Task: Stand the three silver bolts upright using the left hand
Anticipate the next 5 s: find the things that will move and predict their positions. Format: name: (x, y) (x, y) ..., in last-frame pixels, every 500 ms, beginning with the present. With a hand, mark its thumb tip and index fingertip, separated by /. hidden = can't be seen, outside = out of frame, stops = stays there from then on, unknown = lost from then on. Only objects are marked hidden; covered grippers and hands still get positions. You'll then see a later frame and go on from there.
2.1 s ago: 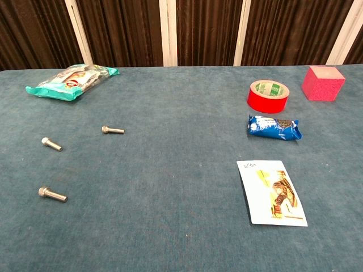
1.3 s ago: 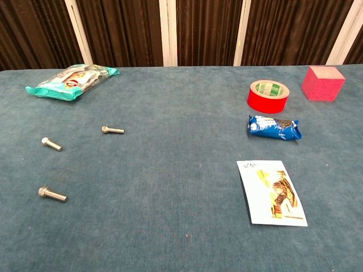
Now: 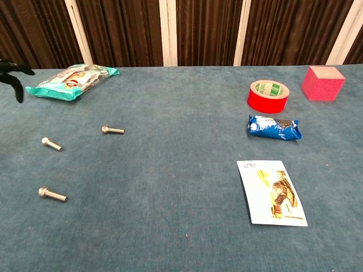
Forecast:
silver bolt: (52, 144) (52, 144) (52, 144) (52, 144) (52, 144) (51, 144) (51, 144) (49, 143) (49, 141) (50, 133) (51, 129)
left robot hand: (0, 116)/(20, 102) (32, 134)/(48, 122) (46, 142)/(59, 132) (56, 148)/(68, 138) (57, 152)/(66, 144) (57, 151)/(64, 146) (58, 151)/(62, 147) (56, 150)/(59, 146) (56, 147)/(59, 143) (55, 134)/(58, 130) (53, 125)/(55, 120)

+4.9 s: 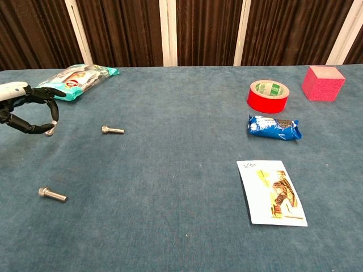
silver bolt: (51, 129) (53, 129) (50, 134) (47, 139) (44, 143) (48, 144) stops
left robot hand: (53, 125)/(56, 121) (53, 123)/(55, 118) (49, 129)/(51, 125) (45, 133)/(47, 129) (43, 137)/(45, 133) (40, 142)/(47, 131) (32, 118)/(45, 96) (52, 96)/(66, 70) (121, 113)/(132, 95) (121, 121)/(129, 108) (118, 130)/(123, 120)

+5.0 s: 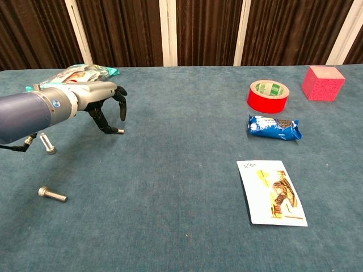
silver bolt: (112, 130) (112, 130) (112, 130) (113, 131) (116, 129) (122, 124) (129, 117) (133, 114) (133, 116) (131, 119) (128, 121)
left robot hand: (118, 130)/(123, 120) (119, 137)/(123, 128) (118, 137)/(122, 129) (120, 136)/(123, 131) (123, 132)/(125, 128) (128, 126)/(129, 121) (134, 115)/(134, 110) (136, 109)/(136, 104) (136, 111)/(135, 106) (134, 115)/(133, 110) (131, 117)/(130, 111)

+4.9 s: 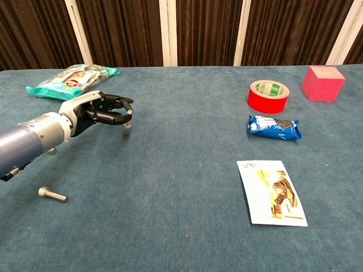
silver bolt: (128, 120) (128, 123) (128, 126) stops
left robot hand: (131, 116)/(130, 111) (131, 118)/(129, 113) (132, 122)/(128, 116) (133, 126)/(130, 118) (140, 110)/(141, 97) (131, 79)/(135, 65) (93, 113)/(98, 100) (71, 150)/(76, 138) (64, 178)/(71, 165) (57, 190)/(67, 176) (59, 199)/(70, 186)

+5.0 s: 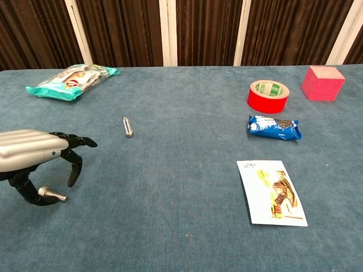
silver bolt: (52, 194) (52, 194) (52, 194) (53, 194) (52, 194) (52, 194) (55, 192) (64, 192) (76, 193) (91, 193) (96, 188)
left robot hand: (59, 199)/(70, 186) (59, 205)/(70, 192) (62, 202)/(70, 191) (64, 201)/(68, 192) (63, 203)/(68, 194) (64, 203)/(69, 195) (66, 200)/(71, 194) (74, 197)/(78, 191) (85, 196)/(89, 188) (96, 191)/(98, 185) (99, 184)/(101, 178)

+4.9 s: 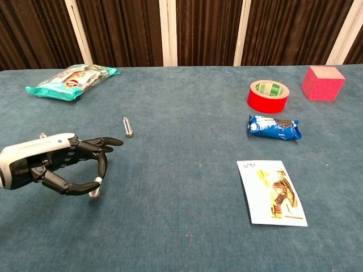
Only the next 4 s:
silver bolt: (95, 188) (98, 188) (95, 193) (92, 200) (90, 205) stops
left robot hand: (99, 184)/(101, 178) (100, 185)/(102, 178) (97, 189)/(99, 183) (92, 195)/(93, 187) (87, 202)/(91, 191) (83, 208)/(106, 180) (80, 159)/(111, 112) (76, 108)/(104, 56) outside

